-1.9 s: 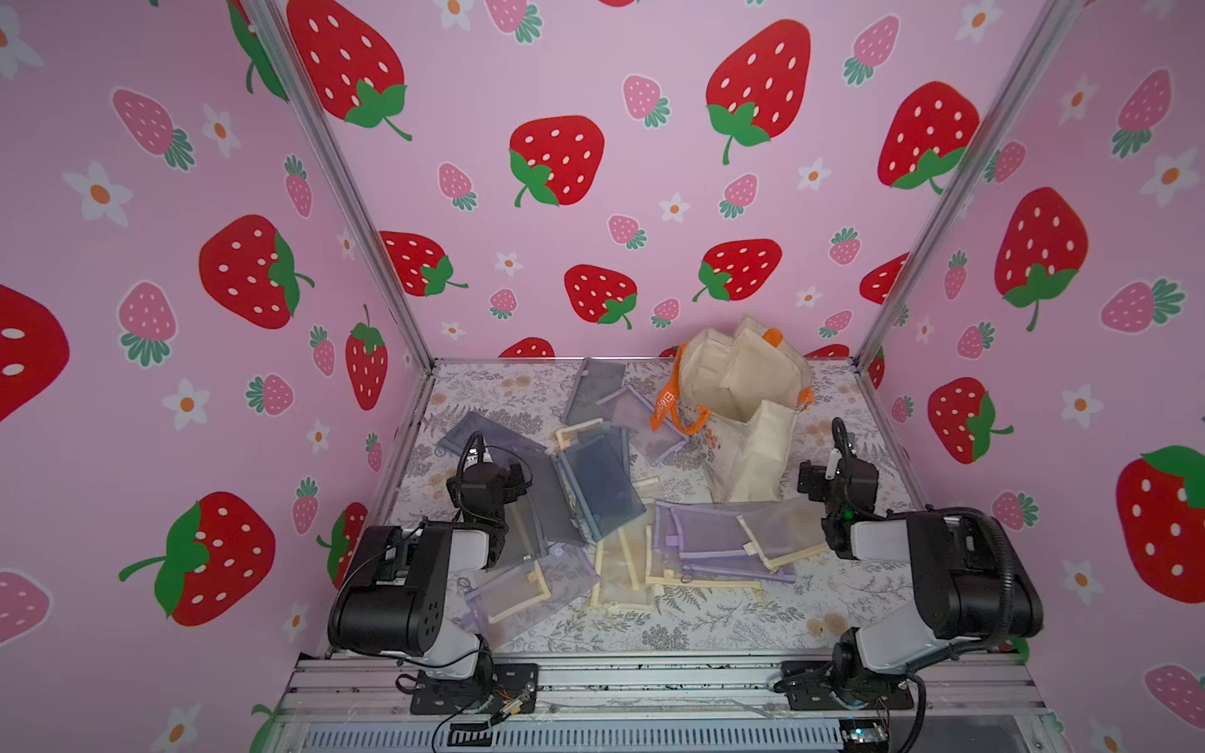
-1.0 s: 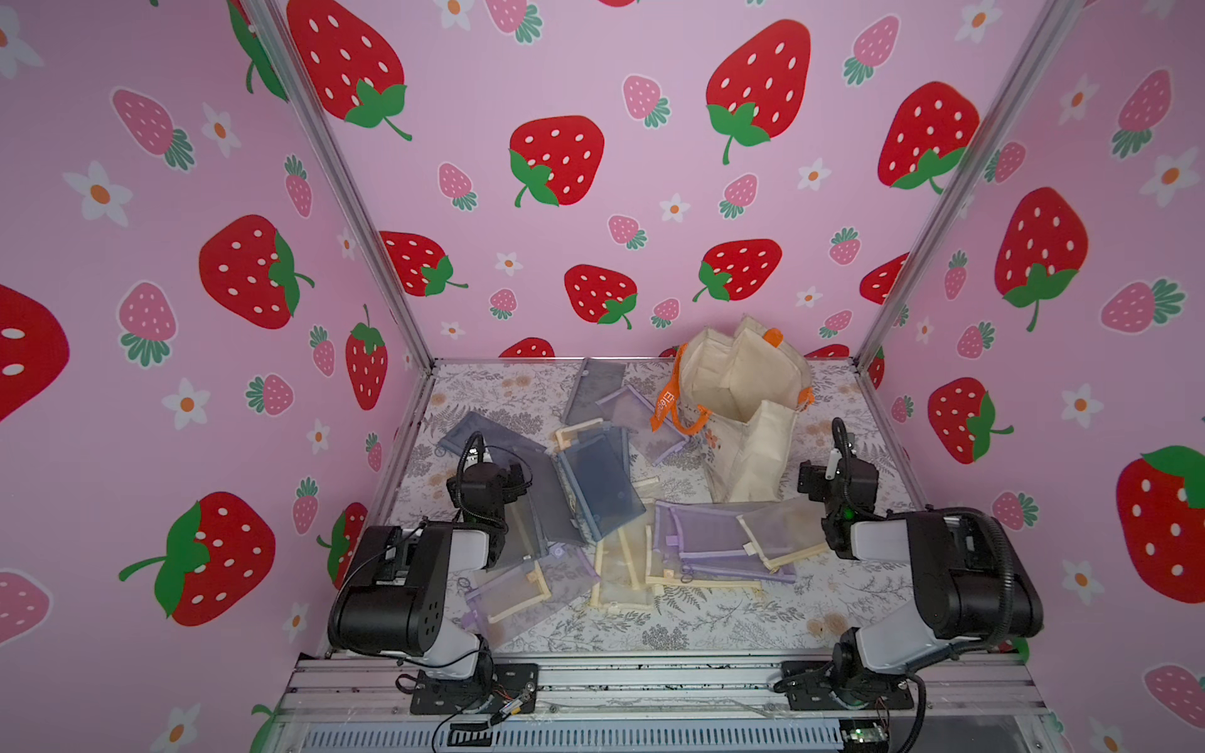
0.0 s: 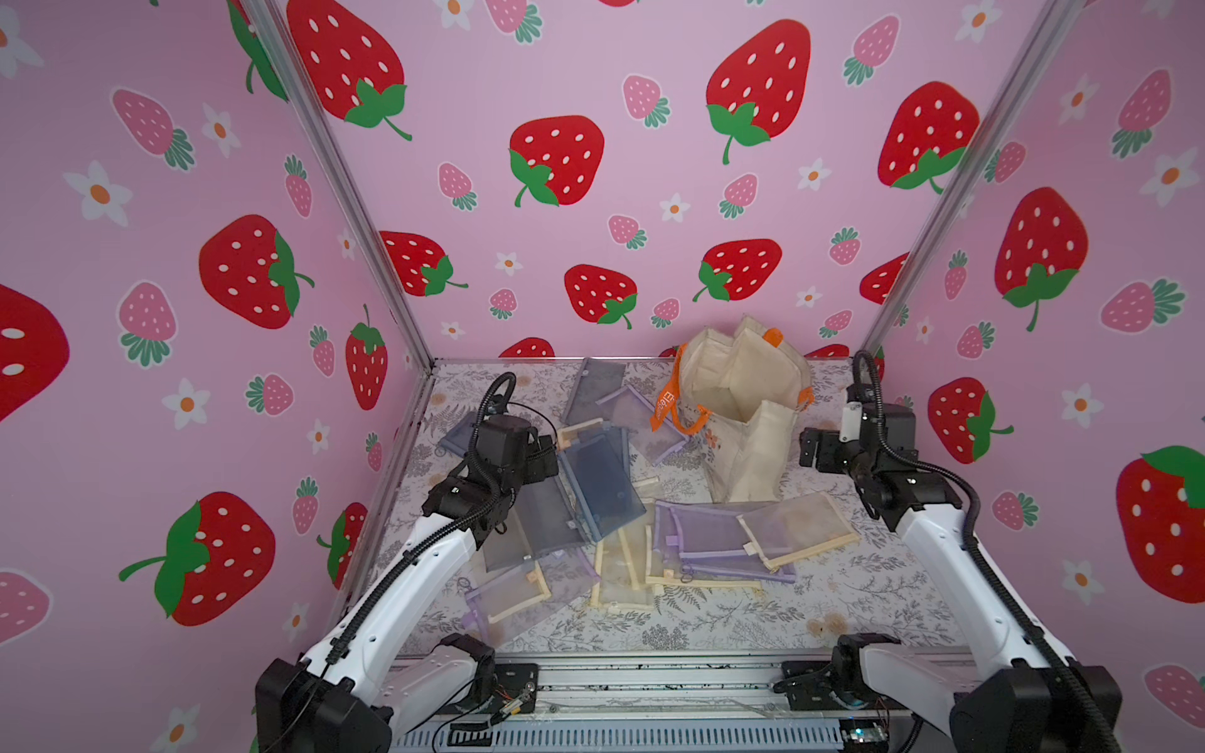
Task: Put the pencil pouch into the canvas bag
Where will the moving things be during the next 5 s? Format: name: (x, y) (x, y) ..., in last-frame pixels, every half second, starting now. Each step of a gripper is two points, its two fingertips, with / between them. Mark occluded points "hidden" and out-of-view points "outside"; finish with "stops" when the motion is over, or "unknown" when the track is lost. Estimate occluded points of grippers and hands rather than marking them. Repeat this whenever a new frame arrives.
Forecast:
blue mesh pouch: (601, 482) (601, 482) (601, 482) (601, 482) (602, 480) (604, 480) (614, 447) (670, 356) (753, 350) (757, 361) (754, 367)
robot's left gripper: (496, 454)/(547, 444) (580, 533)/(625, 531) (566, 529)/(599, 515) (578, 521)/(600, 509) (583, 525)/(602, 514) (591, 522)/(604, 516) (575, 521)/(599, 513) (564, 525)/(593, 517) (568, 514)/(598, 508) stops
robot's right gripper: (801, 437)/(854, 441) (722, 513)/(765, 499) (665, 529)/(701, 513) (625, 499)/(652, 490) (617, 501)/(630, 497) (614, 501)/(619, 500) (630, 482)/(632, 481) (696, 385)/(698, 384) (768, 377)/(770, 376) (772, 388)/(774, 387) (759, 396)/(761, 395)

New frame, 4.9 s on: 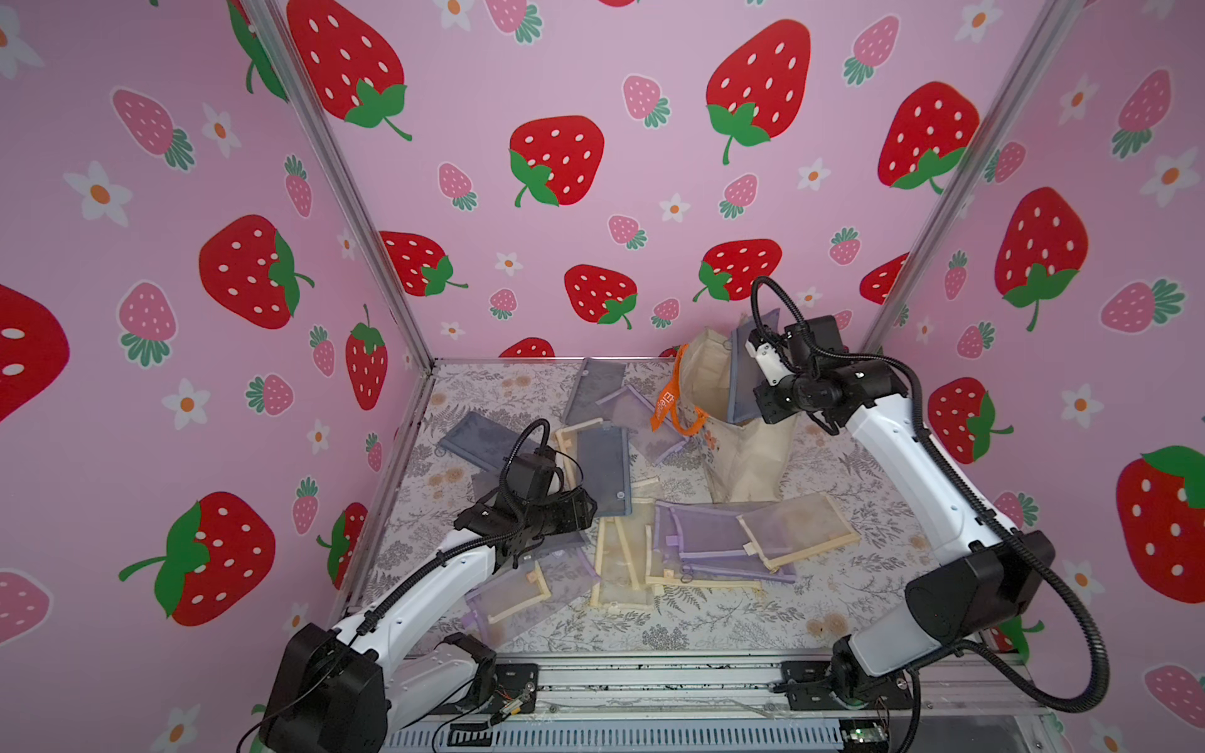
blue mesh pouch: (755, 367) (747, 367) (746, 369) (751, 377) (756, 385) (752, 397) (739, 411) (734, 414) (734, 414) (734, 414) hidden
robot's left gripper: (566, 511)/(596, 506) (564, 512)/(594, 507) (563, 510)/(593, 505) (560, 509)/(591, 504) (559, 508)/(590, 504) (558, 509)/(589, 504) (559, 509)/(593, 503) (554, 488)/(580, 478) (576, 484)/(589, 478) (599, 485)/(604, 483) (598, 478)/(598, 478)
robot's right gripper: (762, 397)/(764, 396) (748, 393)/(750, 391) (744, 393)/(747, 392) (740, 384)/(742, 383) (757, 410)/(759, 408) (749, 419)/(776, 403) (729, 418)/(767, 393) (631, 488)/(660, 473) (629, 476)/(655, 471) (622, 475)/(641, 471) (620, 481)/(648, 473)

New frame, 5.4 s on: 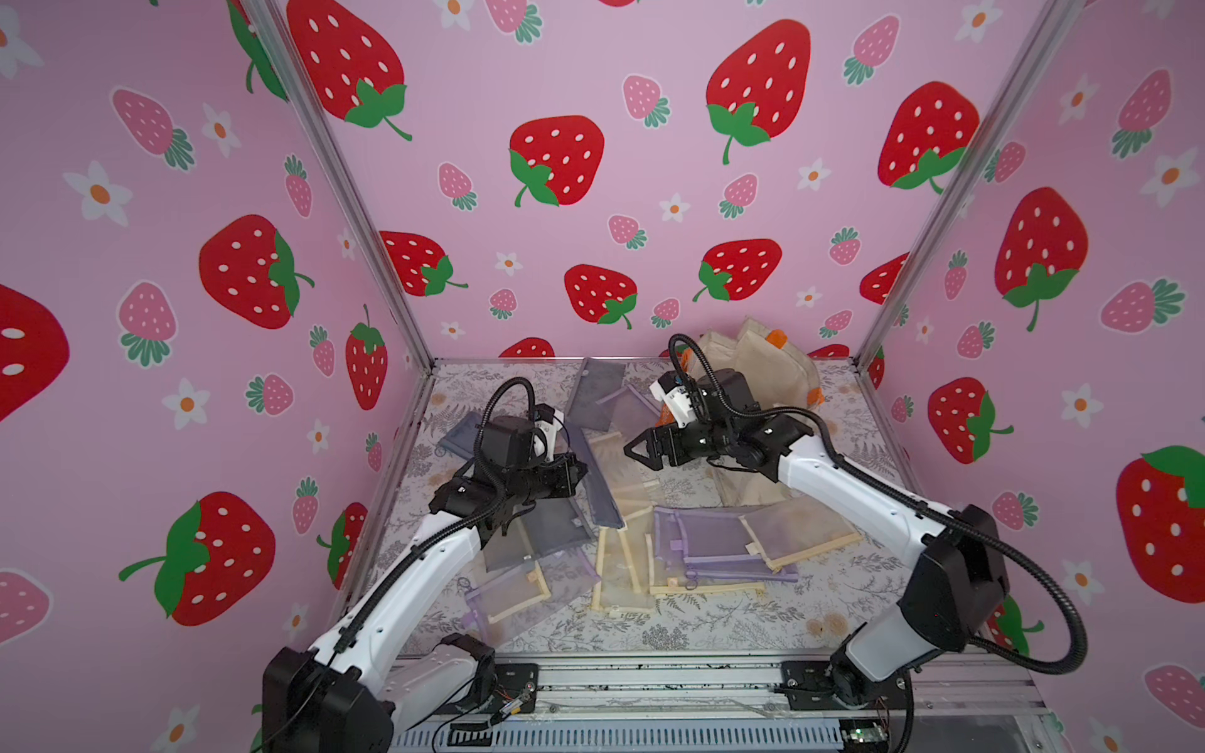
blue mesh pouch: (591, 473) (610, 469) (629, 465) (642, 461) (646, 457) (652, 452) (704, 403) (773, 346) (798, 334) (797, 345) (787, 366)
robot's left gripper: (587, 468)/(587, 468) (617, 461)/(617, 462) (634, 469)/(635, 470) (639, 464)/(639, 465) (646, 460)/(647, 460) (640, 456)/(640, 457) (612, 445)/(640, 461) (593, 472)/(628, 482) stops
robot's right gripper: (626, 450)/(655, 441) (637, 433)/(657, 434) (637, 433)/(648, 438) (647, 439)/(651, 440) (653, 433)/(650, 432) (660, 428)/(659, 428) (711, 379)/(712, 379) (778, 334)/(781, 333) (806, 303)/(810, 302) (791, 338)/(794, 337) (787, 355)/(790, 354)

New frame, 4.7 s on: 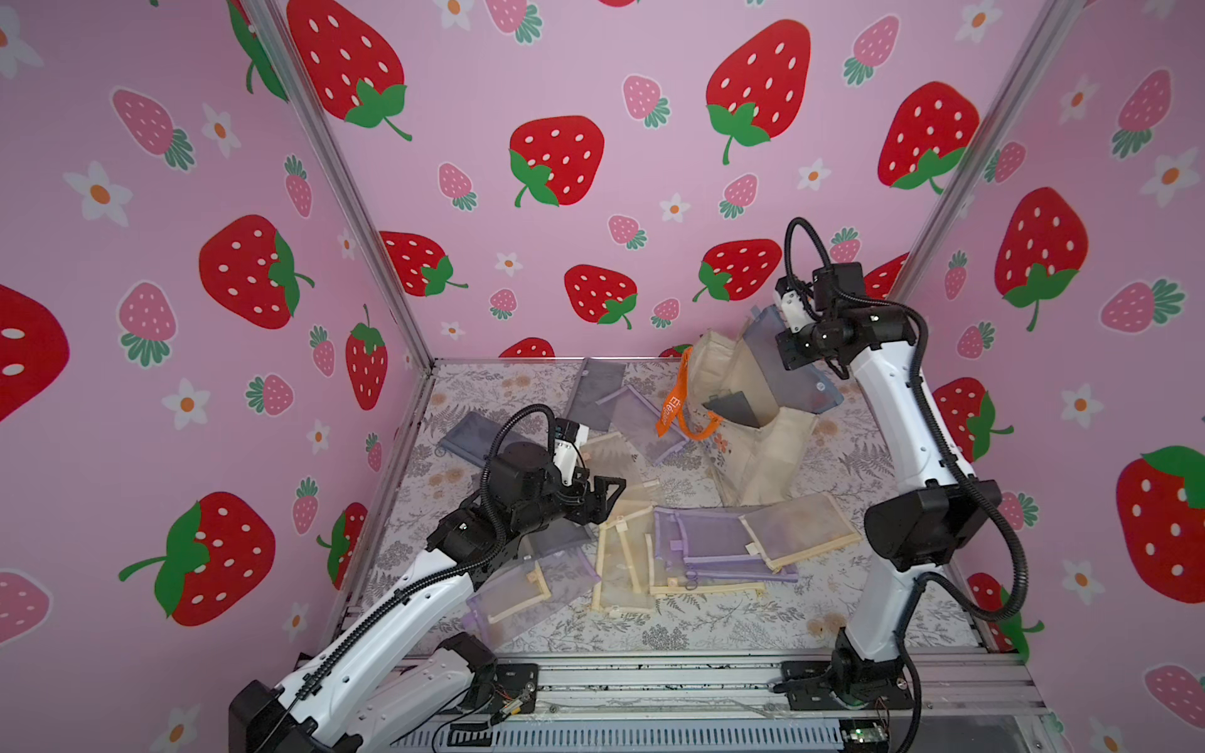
blue mesh pouch: (791, 361) (785, 369) (776, 375) (749, 406) (744, 412) (744, 412) (744, 412) hidden hidden hidden hidden
cream mesh pouch: (796, 529) (796, 529) (796, 529) (796, 529) (796, 529) (796, 529) (782, 527) (707, 515) (679, 511) stops
purple mesh pouch: (725, 535) (725, 535) (725, 535) (725, 535) (725, 535) (725, 535) (709, 533) (630, 526) (599, 523) stops
canvas bag with orange handles: (749, 407) (749, 407) (749, 407) (749, 407) (749, 407) (749, 407) (744, 404) (720, 390) (710, 384) stops
robot's left gripper: (590, 472)/(624, 483) (590, 474)/(624, 485) (587, 473)/(621, 483) (583, 483)/(618, 491) (604, 509)/(636, 511) (659, 524)/(689, 531) (665, 524)/(693, 530) (593, 503)/(621, 500) (576, 511)/(603, 505) (600, 501)/(627, 496) (627, 514)/(637, 513)
robot's right gripper: (788, 347)/(790, 346) (785, 355)/(788, 354) (779, 354)/(781, 354) (766, 364)/(791, 357) (733, 410)/(773, 392) (754, 528)/(794, 521) (742, 552)/(780, 559) (647, 531)/(680, 527) (636, 547)/(669, 538) (695, 570)/(729, 573) (672, 537)/(697, 545)

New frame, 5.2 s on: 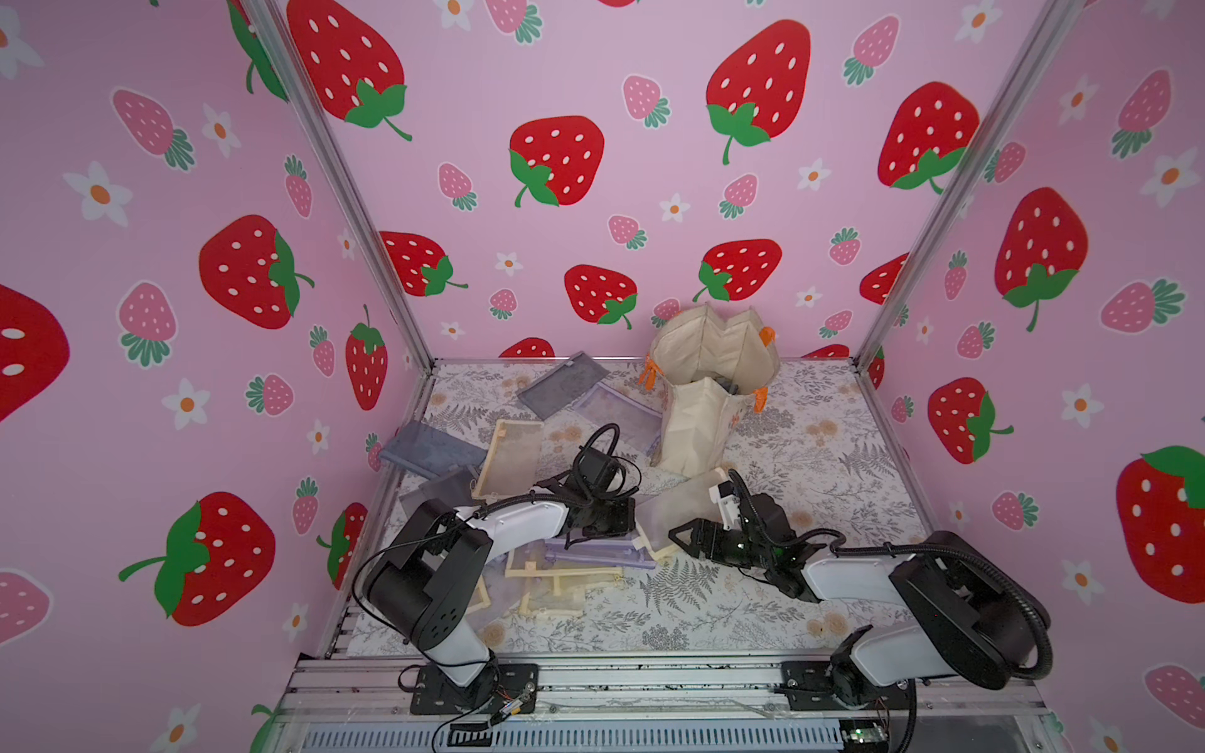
cream mesh pouch: (682, 512) (689, 516) (691, 516) (700, 525) (710, 535) (709, 544) (708, 545) (706, 538) (711, 515) (724, 425) (745, 343)
robot's left gripper: (635, 526)/(636, 526) (647, 545)/(650, 545) (652, 492)/(676, 494) (668, 513)/(683, 516) (681, 543)/(682, 543) (679, 556)/(679, 556) (682, 561)/(683, 561) (685, 560)/(686, 560) (664, 550)/(686, 555) (610, 530)/(647, 537) (603, 518)/(641, 525)
robot's right gripper: (672, 534)/(696, 542) (685, 536)/(707, 546) (694, 538)/(716, 549) (688, 528)/(708, 540) (703, 542)/(714, 549) (726, 549)/(737, 554) (723, 547)/(735, 552) (723, 537)/(729, 540) (735, 516)/(737, 516) (737, 424)/(740, 423) (788, 312)/(791, 313)

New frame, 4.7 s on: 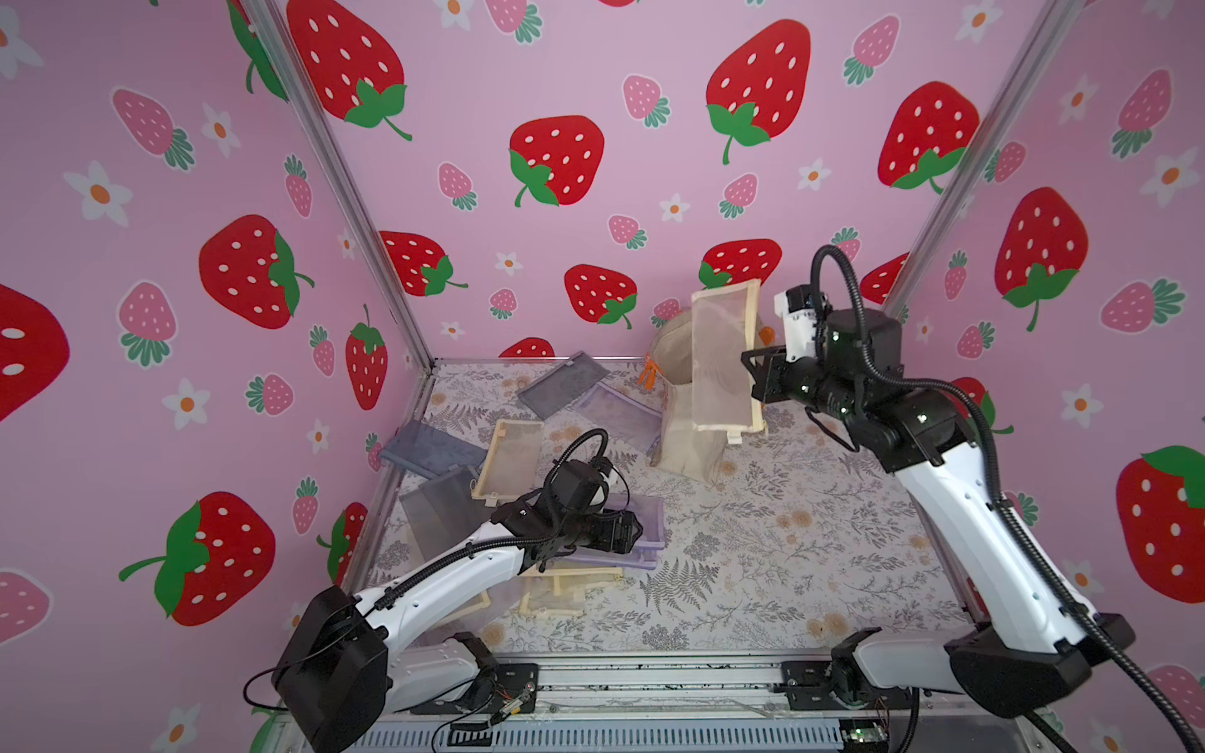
cream mesh pouch: (727, 358) (757, 332) (756, 352) (753, 354) (750, 354) (745, 360) (740, 367) hidden hidden hidden hidden
purple mesh pouch: (606, 523) (606, 523) (606, 523) (606, 523) (606, 523) (606, 523) (606, 523) (606, 523) (606, 523) (609, 528) (620, 548)
robot's left gripper: (604, 525)/(642, 531) (602, 516)/(639, 523) (600, 512)/(638, 520) (599, 511)/(637, 518) (598, 509)/(636, 517) (596, 507)/(634, 515) (587, 508)/(626, 514) (540, 511)/(580, 504) (536, 550)/(572, 537) (556, 548)/(583, 536) (571, 528)/(587, 521)
robot's right gripper: (746, 355)/(749, 355) (785, 314)/(788, 315) (772, 349)/(775, 350) (770, 350)/(779, 352) (754, 349)/(774, 351) (748, 346)/(758, 348) (744, 341)/(766, 345) (701, 418)/(739, 403) (608, 493)/(636, 475) (607, 514)/(634, 499) (623, 530)/(639, 522)

